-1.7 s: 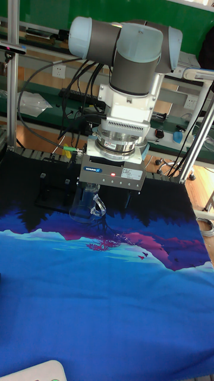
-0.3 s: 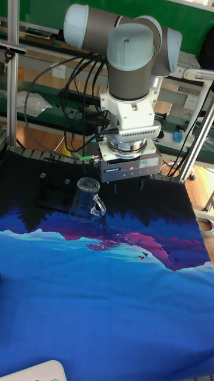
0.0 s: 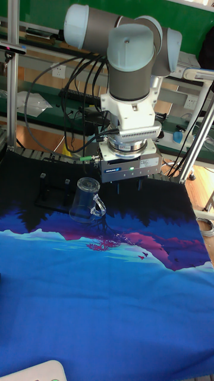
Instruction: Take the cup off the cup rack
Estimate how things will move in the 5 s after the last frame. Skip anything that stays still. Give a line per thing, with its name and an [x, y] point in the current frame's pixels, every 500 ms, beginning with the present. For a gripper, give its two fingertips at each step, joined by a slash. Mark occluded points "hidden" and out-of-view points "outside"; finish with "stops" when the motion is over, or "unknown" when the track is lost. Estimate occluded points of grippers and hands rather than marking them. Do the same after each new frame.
two-finger robot gripper: [118, 194]/[139, 190] [116, 194]/[131, 192] [115, 195]/[123, 193] [114, 194]/[117, 193] [111, 191]/[115, 190] [101, 188]/[112, 185] [89, 184]/[108, 179] [83, 185]/[106, 179] [81, 189]/[106, 183] [79, 191]/[105, 186] [77, 191]/[103, 187]

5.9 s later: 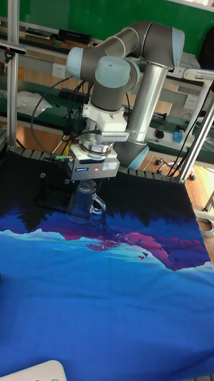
clear glass mug: [85, 203] [84, 201] [84, 199] [85, 195] [86, 192] [87, 188] [88, 186] [90, 183] [92, 182] [94, 181] [97, 184]
two-finger robot gripper: [74, 192]/[98, 190] [74, 191]/[98, 189] [75, 189]/[99, 187] [75, 185]/[99, 184] [76, 182]/[100, 180] [77, 179]/[101, 177] [79, 177]/[103, 174] [80, 174]/[106, 171] [82, 173]/[107, 169] [83, 172]/[109, 168] [86, 174]/[112, 170]

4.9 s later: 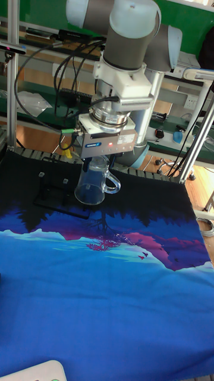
clear glass mug: [95, 181] [101, 195] [107, 204] [112, 209] [116, 214] [120, 217] [123, 216] [126, 216] [126, 215] stops
two-finger robot gripper: [85, 172]/[111, 168] [91, 185]/[117, 180] [97, 195]/[123, 190] [102, 199]/[128, 195] [108, 204]/[133, 201] [113, 206]/[137, 205] [116, 205]/[139, 205] [119, 205]/[142, 205] [119, 205]/[142, 204] [119, 205]/[142, 203] [120, 205]/[142, 202]

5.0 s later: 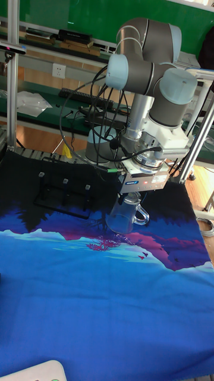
clear glass mug: [126, 213] [129, 215] [132, 216] [136, 219] [140, 222] [144, 225] [142, 224] [143, 227] [150, 235] [157, 243] [160, 246]
two-finger robot gripper: [120, 205]/[142, 202] [123, 206]/[145, 203] [126, 208]/[148, 204] [130, 210]/[151, 206] [134, 214]/[155, 209] [138, 217]/[159, 213] [136, 216]/[158, 212] [137, 219]/[159, 215] [143, 226]/[165, 222] [149, 234]/[172, 229] [153, 237]/[175, 231]

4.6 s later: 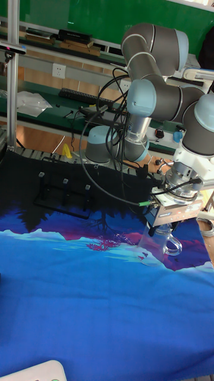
clear glass mug: [158, 244] [160, 246] [163, 247] [161, 248] [153, 250] stops
two-finger robot gripper: [150, 236]/[173, 231] [153, 238]/[175, 231] [156, 239]/[177, 232] [154, 241]/[175, 234] [147, 243]/[169, 235] [146, 244]/[169, 236] [141, 238]/[165, 230] [133, 226]/[157, 220] [125, 214]/[149, 210] [119, 207]/[137, 204] [113, 203]/[122, 202]

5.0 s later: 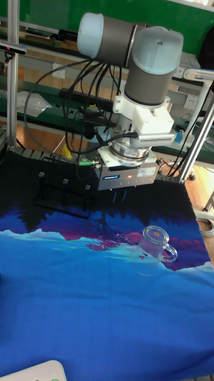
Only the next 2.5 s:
two-finger robot gripper: [113, 203]/[122, 202] [109, 204]/[116, 204] [104, 206]/[109, 206] [100, 208]/[104, 208] [98, 209]/[102, 209] [96, 211]/[100, 211]

